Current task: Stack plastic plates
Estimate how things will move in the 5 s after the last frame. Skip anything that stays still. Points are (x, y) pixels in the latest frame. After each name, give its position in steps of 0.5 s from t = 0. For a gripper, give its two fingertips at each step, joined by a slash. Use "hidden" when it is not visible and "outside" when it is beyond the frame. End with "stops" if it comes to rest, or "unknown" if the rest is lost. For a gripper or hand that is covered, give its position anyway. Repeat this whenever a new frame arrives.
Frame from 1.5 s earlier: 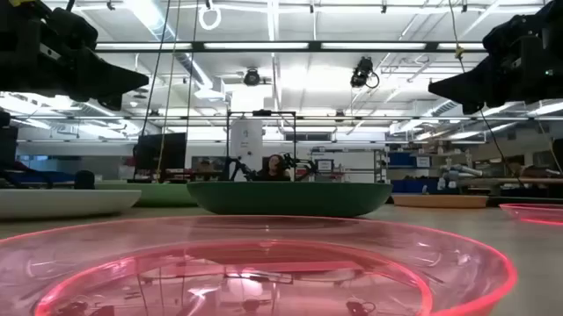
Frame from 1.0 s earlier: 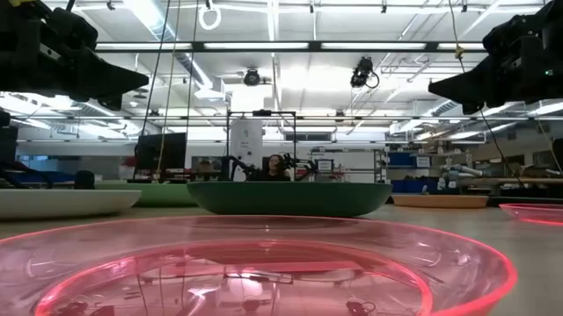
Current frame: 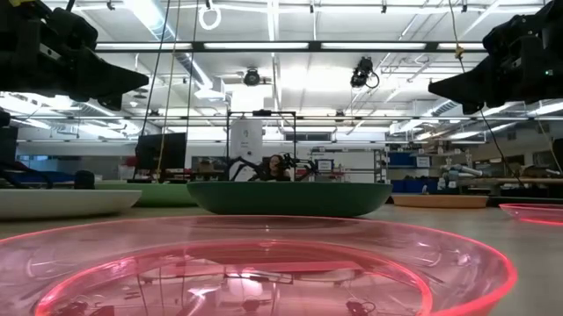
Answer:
dark green plate: (289, 198) (289, 198) (289, 198) (289, 198) (289, 198) (288, 198) (283, 184) (273, 147) (205, 130) (163, 158) (163, 170)
robot's left gripper: (146, 81)/(146, 80) (146, 81)/(146, 80) (146, 43)/(145, 42) (175, 17)/(173, 14) (260, 66)/(252, 50) (320, 162)/(324, 160) (293, 204)/(294, 210) (279, 196)/(278, 197) (210, 95)/(210, 96) (198, 165)/(199, 165) (203, 169)/(204, 170)

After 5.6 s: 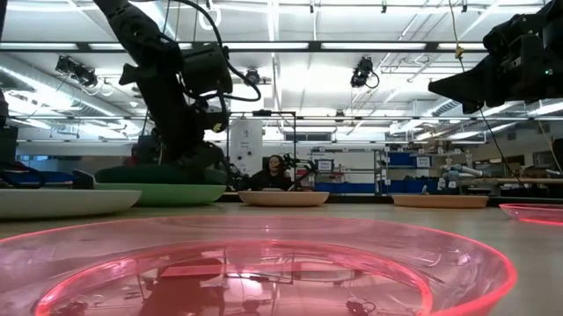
off-white plate: (62, 204) (62, 204) (62, 204) (62, 204) (92, 195) (168, 174) (245, 153) (277, 159) (280, 183) (279, 190) (277, 192)
robot's left gripper: (201, 179)/(203, 181) (193, 150)/(197, 153) (80, 121)/(74, 114) (43, 188)/(32, 194) (56, 210)/(53, 213) (80, 134)/(78, 134) (278, 106)/(279, 106) (298, 187)/(298, 187) (300, 189)/(301, 190) (289, 175)/(293, 179) (262, 78)/(260, 71)
robot's right gripper: (428, 87)/(427, 88) (428, 87)/(427, 88) (427, 84)/(426, 84) (427, 82)/(426, 83) (427, 80)/(426, 81) (427, 80)/(426, 81) (427, 80)/(426, 81) (427, 79)/(426, 80) (427, 79)/(426, 80) (427, 79)/(426, 80) (427, 73)/(426, 74)

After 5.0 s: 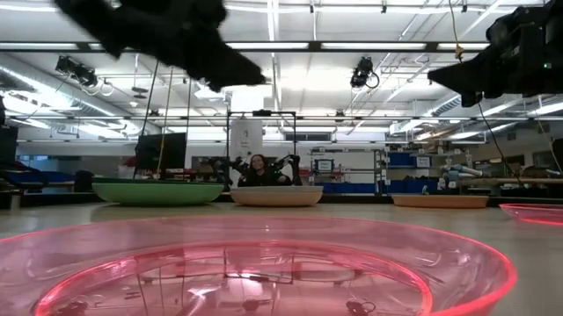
orange plate: (440, 201) (440, 201) (440, 201) (441, 201) (436, 195) (397, 183) (324, 178) (278, 177) (273, 180) (275, 186) (275, 189)
robot's left gripper: (262, 78)/(260, 71) (216, 37)/(203, 24) (232, 43)/(225, 38) (228, 60)/(219, 57) (228, 63)/(220, 61) (213, 57)/(204, 53) (192, 68)/(183, 64) (191, 66)/(182, 61) (191, 58)/(182, 53) (192, 59)/(183, 53) (207, 74)/(200, 69)
robot's right gripper: (427, 73)/(426, 74) (416, 72)/(416, 74) (407, 160)/(415, 160) (400, 197)/(410, 196) (404, 203)/(407, 202) (347, 144)/(347, 144) (292, 161)/(292, 160) (281, 176)/(280, 176) (280, 181)/(279, 180) (280, 173)/(278, 168) (302, 104)/(303, 103)

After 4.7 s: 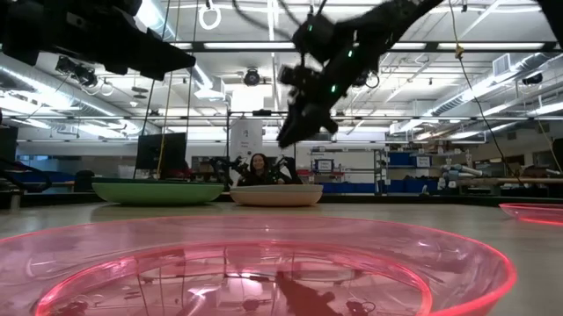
off-white plate: (277, 192) (277, 192) (277, 192) (277, 192) (277, 192) (275, 190) (262, 173) (222, 135) (156, 167) (154, 173) (151, 178)
pale peach plate: (276, 198) (276, 198) (276, 198) (276, 198) (276, 198) (274, 196) (261, 179) (221, 139) (156, 171) (154, 176) (151, 181)
orange plate: (275, 189) (275, 189) (275, 189) (275, 189) (275, 188) (274, 186) (262, 170) (222, 133) (156, 165) (154, 171) (151, 177)
robot's left gripper: (194, 59)/(184, 54) (230, 101)/(228, 98) (283, 148)/(287, 148) (291, 173)/(299, 179) (294, 188)/(300, 196) (289, 197)/(293, 203) (298, 173)/(300, 174) (222, 130)/(222, 132) (186, 170)/(189, 171) (188, 168)/(196, 170) (163, 162)/(176, 164)
robot's right gripper: (281, 143)/(279, 138) (317, 88)/(317, 91) (352, 97)/(351, 101) (358, 115)/(358, 118) (352, 111)/(352, 115) (351, 111)/(352, 114) (352, 111)/(351, 114) (352, 111)/(352, 114) (359, 130)/(357, 132) (338, 125)/(339, 130) (339, 126)/(340, 131)

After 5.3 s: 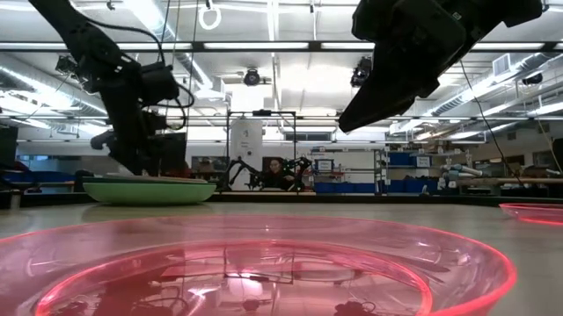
translucent pink plate: (246, 272) (246, 272) (246, 272) (246, 272) (246, 272) (246, 272) (246, 272) (269, 242) (286, 217) (280, 216) (274, 214)
robot's left gripper: (142, 175)/(157, 178) (129, 182)/(145, 184) (182, 131)/(188, 123) (159, 37)/outside outside (250, 99)/(201, 58) (253, 241)/(230, 252) (269, 256)/(267, 258) (270, 214)/(270, 215) (253, 0)/outside outside
robot's right gripper: (340, 125)/(340, 130) (338, 124)/(339, 129) (334, 121)/(333, 125) (357, 134)/(355, 140) (440, 88)/(425, 102) (434, 92)/(421, 103) (438, 42)/(423, 58) (471, 34)/(450, 55) outside/(544, 15) outside (559, 197)/outside

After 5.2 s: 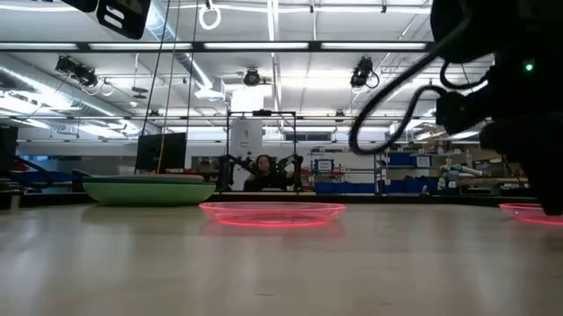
translucent pink plate: (544, 213) (544, 213) (524, 203) (311, 95) (257, 154) (267, 201) (265, 209) stops
robot's left gripper: outside outside outside outside outside outside outside (85, 6)/(82, 3) (163, 50)/(162, 49) (140, 41)/(138, 39) outside
robot's right gripper: (560, 214)/outside outside (535, 203)/(535, 203) (357, 74)/(356, 75) (312, 153)/(312, 153) (324, 199)/(321, 197) (362, 136)/(349, 130) outside outside outside outside

